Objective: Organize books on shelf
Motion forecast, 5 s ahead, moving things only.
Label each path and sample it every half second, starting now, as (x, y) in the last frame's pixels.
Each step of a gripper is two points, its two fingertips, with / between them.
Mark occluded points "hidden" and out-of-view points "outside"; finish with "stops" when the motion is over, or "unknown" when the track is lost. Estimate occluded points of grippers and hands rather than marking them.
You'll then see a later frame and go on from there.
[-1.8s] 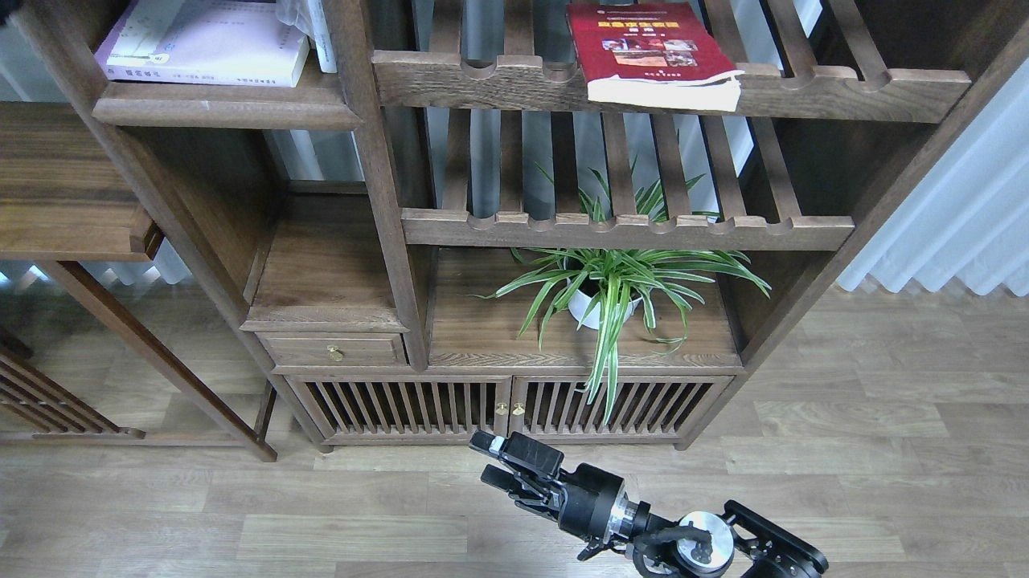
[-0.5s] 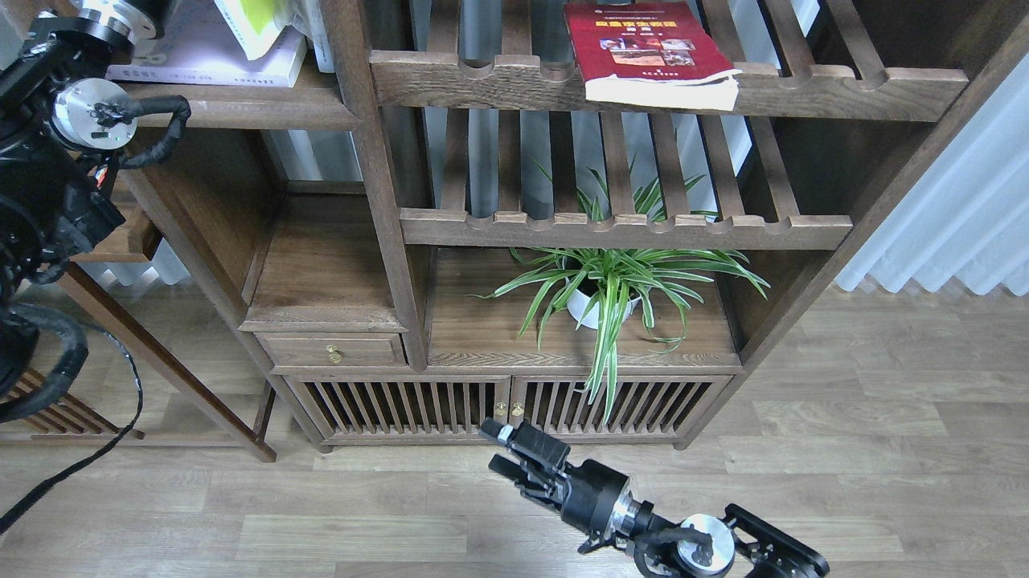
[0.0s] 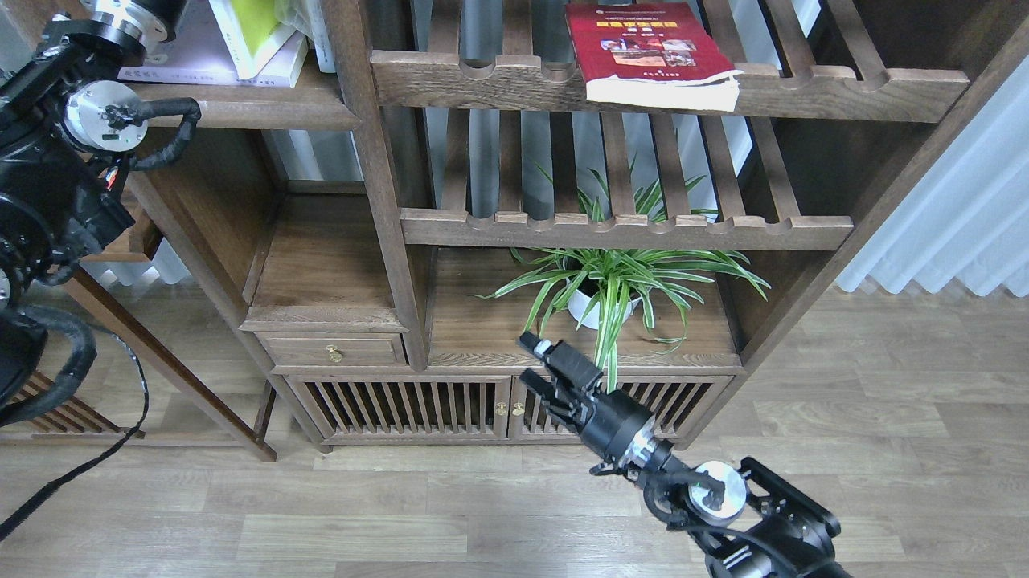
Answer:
red book: (651, 53) (651, 53) (651, 53) (651, 53) (651, 53) (651, 53) (651, 53) (656, 46) (697, 30) (759, 133) (571, 315)
yellow-green book: (252, 26) (254, 16) (241, 18) (230, 20) stops
robot's left gripper: outside outside outside outside (101, 105)/(200, 148) (98, 106)/(198, 148) (95, 102)/(196, 144) (87, 95)/(190, 136) (81, 95)/(185, 136) (104, 120)/(204, 153) (239, 254)/(313, 285)
robot's right gripper: (553, 276)/(501, 318) (566, 236)/(509, 277) (571, 243)/(514, 283) (598, 202)/(535, 237) (598, 142)/(531, 180) (618, 89)/(547, 125) (647, 76)/(578, 104) (665, 33)/(649, 38) (714, 19)/(711, 19) (754, 297)/(751, 297) (582, 337)/(579, 339)

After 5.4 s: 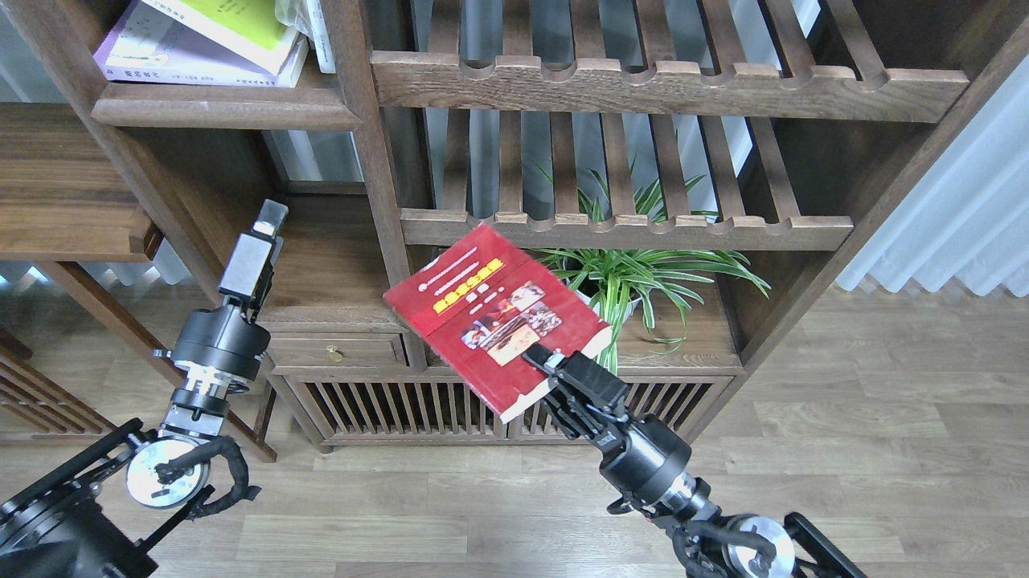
red book: (497, 321) (500, 344) (488, 333) (457, 379) (473, 389) (469, 385) (493, 396) (473, 417) (459, 442) (454, 461) (455, 464)
robot's left gripper: (239, 199)/(322, 231) (308, 297)/(377, 339) (378, 325)/(444, 369) (417, 354)/(479, 399) (438, 373)/(498, 422) (410, 364)/(472, 407) (385, 388)/(445, 434) (393, 408)/(448, 459) (392, 432)/(442, 486) (423, 427)/(448, 456) (441, 440)/(445, 444)
robot's right gripper: (526, 341)/(523, 344) (521, 367)/(518, 371) (506, 356)/(503, 359) (470, 392)/(467, 395) (459, 410)/(456, 414) (464, 410)/(461, 414) (494, 424)/(491, 428) (476, 438)/(474, 443) (462, 466)/(460, 471) (460, 490)/(458, 495) (464, 489)/(461, 497)

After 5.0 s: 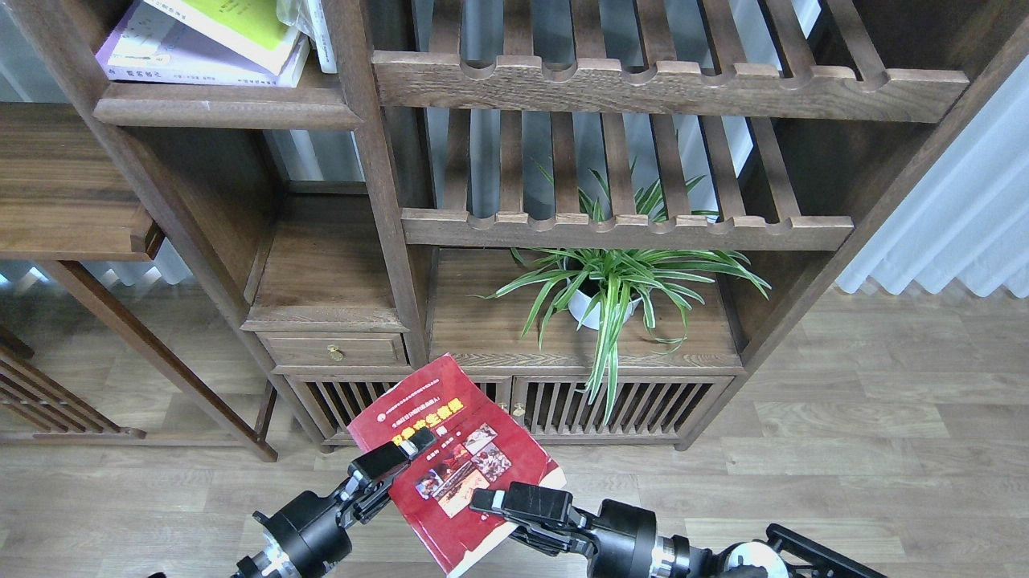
red book: (455, 464) (408, 451) (283, 353) (151, 69) (108, 5) (101, 2) hidden hidden hidden (252, 5) (255, 11)
robot's left gripper: (441, 441)/(445, 445) (412, 434)/(415, 438) (257, 348)/(260, 352) outside outside outside outside outside outside outside outside
robot's right gripper: (464, 488)/(461, 498) (554, 415)/(526, 481) (589, 363)/(552, 418) (581, 363)/(544, 418) (582, 365)/(544, 419) (581, 366)/(544, 420) (582, 367)/(544, 421) (580, 365)/(543, 420) stops

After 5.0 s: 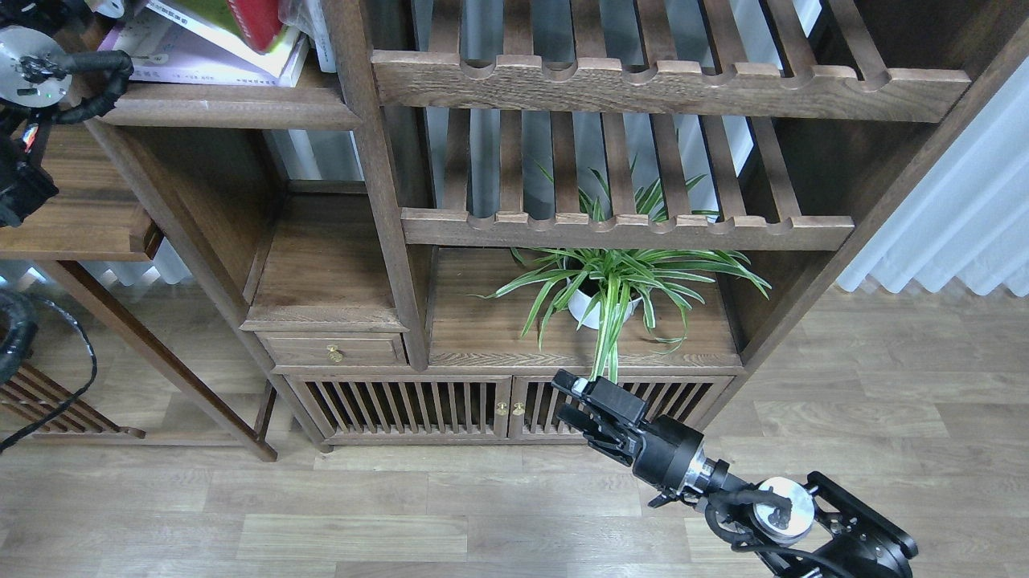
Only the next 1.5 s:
robot's right gripper: (573, 363)/(535, 418) (576, 362)/(538, 416) (582, 351)/(542, 403) (586, 330)/(541, 379)

